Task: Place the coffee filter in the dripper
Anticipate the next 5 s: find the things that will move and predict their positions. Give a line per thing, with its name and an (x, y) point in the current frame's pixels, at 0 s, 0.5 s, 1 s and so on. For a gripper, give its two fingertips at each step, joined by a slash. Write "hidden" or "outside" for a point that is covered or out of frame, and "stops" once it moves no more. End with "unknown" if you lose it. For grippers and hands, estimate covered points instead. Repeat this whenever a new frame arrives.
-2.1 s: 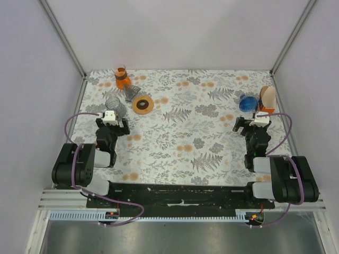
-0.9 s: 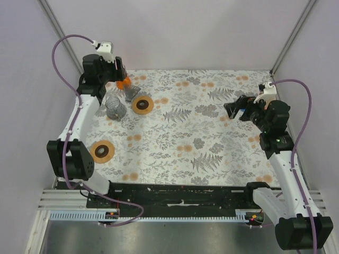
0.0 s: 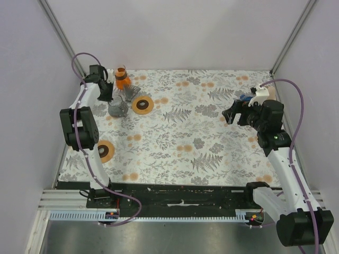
glass coffee server: (118, 107) (131, 116) (161, 118) (174, 122) stops
wooden dripper ring: (142, 105) (142, 105) hidden (142, 105) (142, 105) (142, 105) (142, 105) (142, 105) (144, 104) (149, 102) (158, 101)
robot's left gripper: (110, 101)/(110, 101) (116, 109)/(116, 109) (152, 113)/(152, 113) (166, 117)/(166, 117) (157, 109)/(171, 107) (130, 82)/(141, 82) (137, 99)/(141, 100) (139, 102)/(142, 103) (141, 102)/(141, 102) (145, 98)/(145, 98) (157, 100)/(157, 100)
robot's right gripper: (223, 112)/(239, 111) (223, 114)/(240, 112) (222, 115)/(238, 114) (220, 117)/(236, 117) (220, 117)/(237, 116) (219, 117)/(235, 116) (217, 118)/(234, 117) (217, 118)/(233, 117) (216, 117)/(232, 116) (201, 110)/(214, 104) (165, 102)/(173, 101)

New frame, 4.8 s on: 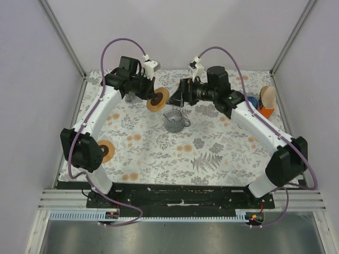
wooden dripper ring: (158, 99) (157, 104) (157, 102) (171, 92) (171, 87) (171, 90) (171, 94) (171, 96) (171, 98) (177, 110) (174, 111)
robot's left gripper: (155, 97)/(155, 97) (155, 101)/(155, 101) (154, 100)/(154, 100) (141, 77)/(152, 82) (159, 92)/(167, 90) (165, 94)/(166, 94) (165, 97)/(165, 97) (165, 98)/(166, 98) (161, 98)/(167, 97) (132, 87)/(144, 85) (132, 88)/(145, 86)
robot's right gripper: (168, 102)/(178, 99) (163, 102)/(168, 102) (164, 102)/(165, 102) (177, 95)/(178, 94) (175, 95)/(175, 93) (171, 104)/(174, 94) (177, 76)/(191, 61) (172, 93)/(183, 83) (174, 93)/(179, 89) (181, 111)/(186, 107) (176, 110)/(182, 105)

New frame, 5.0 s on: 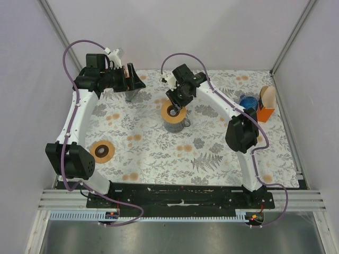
clear ribbed glass dripper: (131, 93) (131, 93) (131, 93) (131, 93) (130, 98) (134, 100) (141, 96) (148, 101) (162, 102) (171, 108) (173, 109)
robot's left gripper: (132, 88)/(145, 86) (132, 88)/(145, 87) (121, 81)/(136, 78) (116, 85)/(128, 79) (123, 91)/(124, 90) (133, 97)/(133, 97) (143, 84)/(143, 84) (149, 87)/(149, 87) (145, 84)/(157, 87) (158, 102)/(165, 104) (166, 106)/(166, 106)
robot's right gripper: (176, 111)/(181, 106) (174, 111)/(185, 102) (193, 98)/(208, 89) (198, 112)/(212, 103) (198, 111)/(213, 102) (197, 110)/(211, 101) (162, 97)/(175, 87) (154, 100)/(155, 100) (173, 99)/(173, 99) (178, 108)/(178, 108) (179, 109)/(179, 109)

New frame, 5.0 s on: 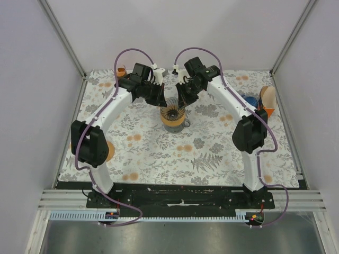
robot's left gripper: (166, 106)/(166, 106) (168, 106)/(168, 106) (169, 106)/(169, 106) (170, 106)/(170, 106) (166, 111)/(168, 111) (161, 111)/(168, 112) (156, 99)/(166, 101) (141, 95)/(152, 98) (135, 95)/(145, 96) stops
robot's right gripper: (179, 108)/(179, 108) (180, 109)/(180, 109) (180, 107)/(180, 107) (181, 107)/(181, 107) (177, 109)/(180, 108) (175, 106)/(184, 103) (203, 83)/(212, 79) (263, 82)/(271, 83) (263, 87)/(267, 88) (264, 85)/(266, 85) (263, 87)/(264, 87)

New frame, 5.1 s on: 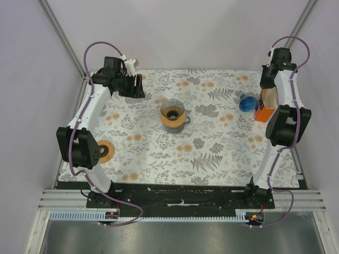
brown paper coffee filter: (268, 98) (268, 98) (266, 98) (267, 99) (267, 99) (268, 97) (270, 90) (255, 76) (208, 99) (192, 118) (189, 122)
robot's left gripper: (134, 95)/(144, 96) (134, 95)/(144, 96) (134, 95)/(144, 96) (134, 95)/(144, 96) (133, 95)/(143, 96) (134, 95)/(143, 96) (137, 94)/(146, 95) (154, 86)/(164, 90) (165, 84)/(170, 93) (169, 96)/(169, 111) (180, 113)/(179, 119)
robot's right gripper: (263, 88)/(263, 88) (264, 89)/(267, 89) (268, 89)/(270, 89) (266, 89)/(271, 90) (265, 94)/(266, 95) (269, 94)/(269, 94) (274, 85)/(274, 85) (263, 67)/(263, 67) (216, 93)/(216, 93) (204, 113)/(204, 113) (198, 116)/(198, 116)

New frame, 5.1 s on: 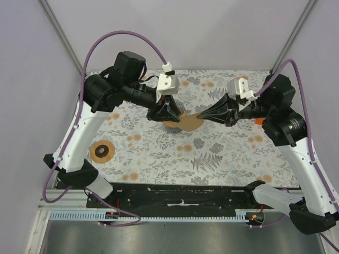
brown paper coffee filter: (189, 122) (186, 119) (186, 119) (189, 118) (192, 115) (194, 115) stops
robot's left gripper: (181, 114)/(180, 120) (181, 122)/(181, 122) (178, 116)/(178, 116) (182, 119)/(182, 119) (187, 113)/(187, 113) stops
robot's right gripper: (198, 115)/(198, 115) (194, 107)/(194, 106) (206, 132)/(210, 111) (208, 127)/(213, 113) (206, 126)/(209, 118) (208, 125)/(211, 116) (206, 123)/(208, 117) (209, 125)/(210, 119) (206, 122)/(208, 116) (207, 120)/(209, 114) (204, 121)/(205, 115)

